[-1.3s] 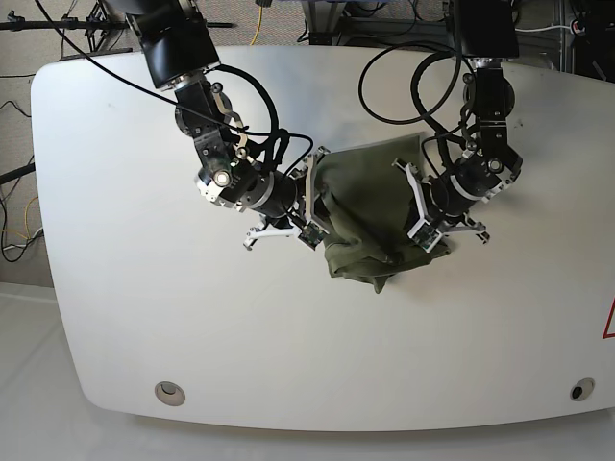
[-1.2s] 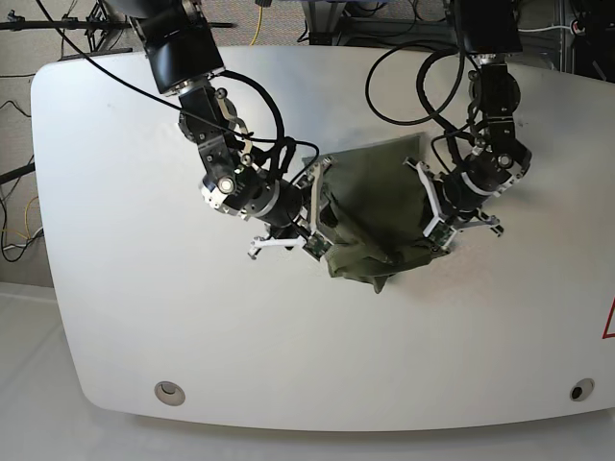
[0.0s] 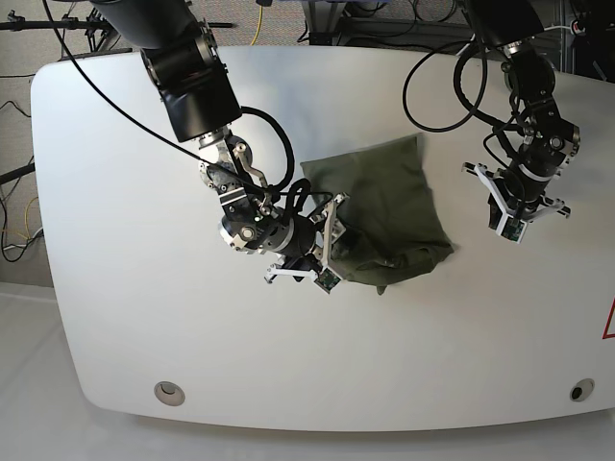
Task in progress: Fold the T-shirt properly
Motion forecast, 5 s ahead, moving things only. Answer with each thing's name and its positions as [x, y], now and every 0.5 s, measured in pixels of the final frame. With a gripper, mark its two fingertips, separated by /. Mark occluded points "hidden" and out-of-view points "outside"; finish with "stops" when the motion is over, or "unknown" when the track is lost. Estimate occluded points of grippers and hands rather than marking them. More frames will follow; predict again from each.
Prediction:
olive green T-shirt: [377, 210] [378, 212] [379, 214] [381, 215] [381, 215] [380, 218] [380, 219] [380, 220] [381, 220] [382, 219] [389, 226]
robot's left gripper: [495, 234]/[494, 233] [493, 229]/[493, 229] [493, 228]/[492, 228] [493, 228]/[492, 228] [493, 228]/[492, 228] [493, 228]/[492, 228] [489, 220]/[488, 220] [493, 223]/[493, 223] [555, 253]/[555, 253] [586, 249]/[585, 249] [587, 247]/[586, 247]
robot's right gripper: [348, 250]/[332, 266] [353, 273]/[336, 289] [356, 281]/[339, 298] [391, 276]/[373, 296] [405, 235]/[390, 254] [396, 247]/[381, 264] [390, 267]/[374, 283] [365, 277]/[348, 293] [383, 247]/[365, 266] [380, 198]/[365, 217] [385, 199]/[384, 200]

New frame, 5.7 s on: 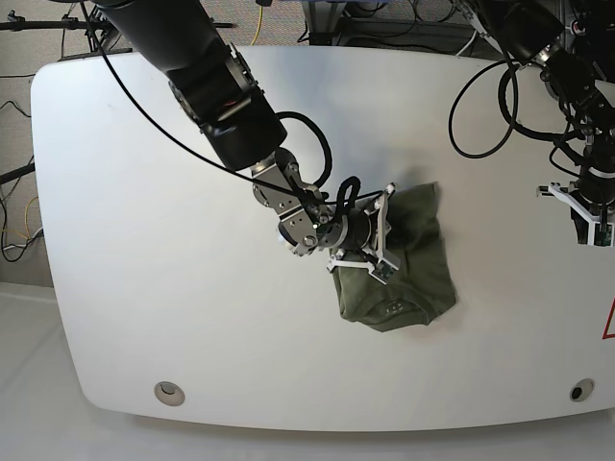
olive green T-shirt: [393, 257] [361, 293] [365, 282] stops
robot's left gripper: [587, 247]/[586, 247] [587, 247]/[587, 247] [594, 245]/[594, 245] [611, 247]/[610, 247] outside outside outside [601, 30]/[601, 30] [584, 6]/[584, 6] [541, 6]/[541, 6] [517, 15]/[516, 15]
robot's right gripper: [392, 238]/[392, 238] [370, 274]/[369, 275] [387, 274]/[386, 275] [387, 273]/[373, 287] [354, 244]/[322, 277] [205, 225]/[174, 236] [93, 144]/[69, 140] [77, 81]/[56, 75] [75, 90]/[56, 84] [85, 121]/[65, 112] [82, 109]/[66, 99]

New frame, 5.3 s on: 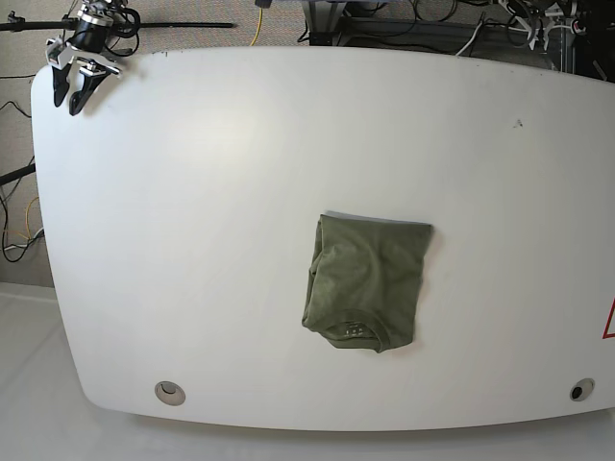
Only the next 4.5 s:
robot's left gripper: [521, 15]/[520, 15] [520, 15]/[520, 15] [520, 15]/[520, 15] [520, 19]/[520, 19] [519, 27]/[518, 27] [517, 28]/[517, 28] [495, 26]/[495, 26] [458, 25]/[457, 25] [432, 11]/[432, 11] [421, 14]/[421, 14]
robot's right gripper: [87, 114]/[73, 107] [88, 111]/[73, 108] [60, 88]/[45, 85] [15, 69]/[2, 63] [71, 10]/[59, 4] outside outside outside outside outside

